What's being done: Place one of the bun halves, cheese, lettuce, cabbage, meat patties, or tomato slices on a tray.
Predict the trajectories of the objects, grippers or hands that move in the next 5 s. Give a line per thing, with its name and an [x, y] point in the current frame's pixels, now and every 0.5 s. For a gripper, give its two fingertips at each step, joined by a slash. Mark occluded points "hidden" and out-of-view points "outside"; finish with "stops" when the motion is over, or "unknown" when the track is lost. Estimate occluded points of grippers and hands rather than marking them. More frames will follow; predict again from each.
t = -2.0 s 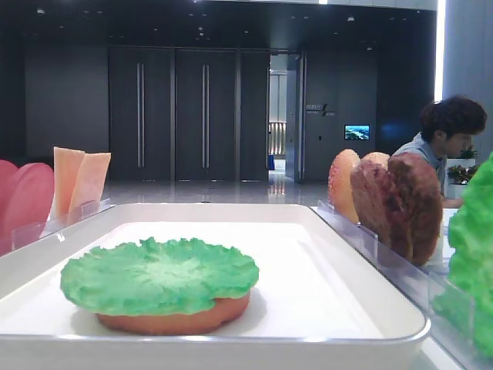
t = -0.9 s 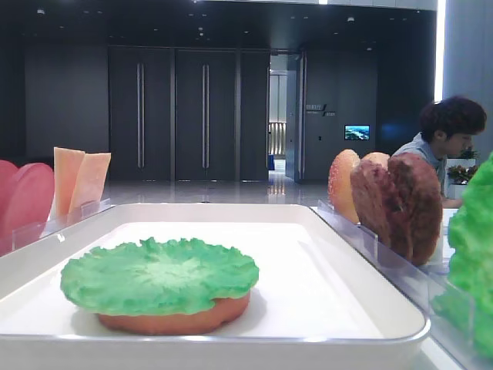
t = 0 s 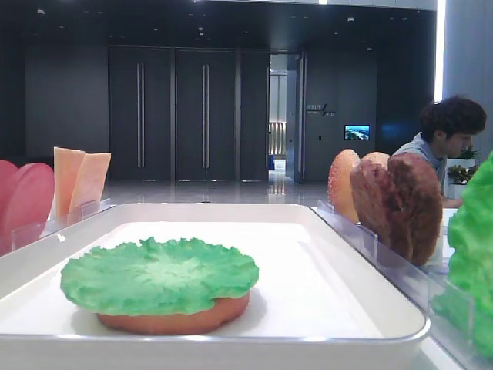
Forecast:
robot's left gripper: outside outside outside outside outside outside/[45, 62] [3, 94]/[59, 95] outside/[46, 137] [8, 159]/[63, 162] [13, 181]/[66, 185] [18, 188]/[61, 191]

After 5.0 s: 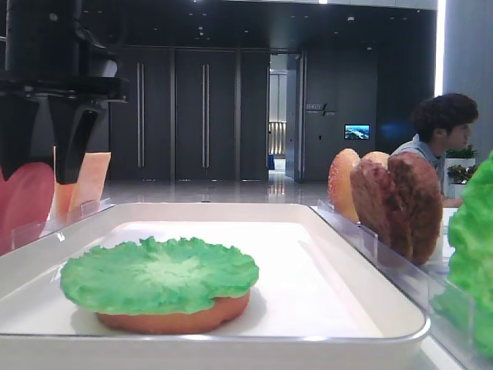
red tomato slice: [27, 210] [22, 210] [19, 183] [72, 159] [124, 135] [152, 144] [165, 174] [175, 195] [181, 207] [182, 217] [173, 229]
robot's left gripper: [17, 188]/[63, 191] [18, 189]/[25, 189] [13, 160]/[20, 161] [59, 105]/[67, 103] [116, 88]/[124, 83] [130, 115]/[138, 108] [141, 150]/[148, 143] [151, 164]/[158, 156] [159, 183]/[166, 176] [159, 196]/[166, 188] [152, 202]/[170, 185]

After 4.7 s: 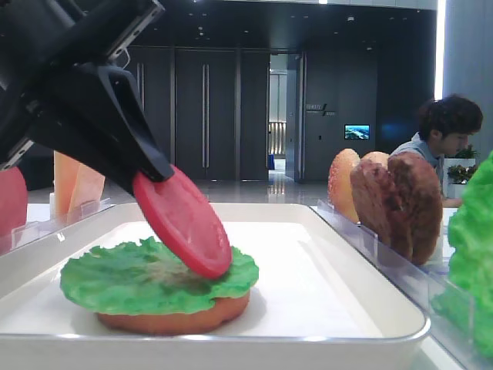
red tomato slice: [182, 220] [168, 233] [158, 246] [153, 256] [150, 264] stops
robot's left gripper: [159, 196]/[166, 189] [141, 211]/[172, 184] [86, 230]/[159, 176] [12, 168]/[88, 133] outside outside outside outside outside outside outside

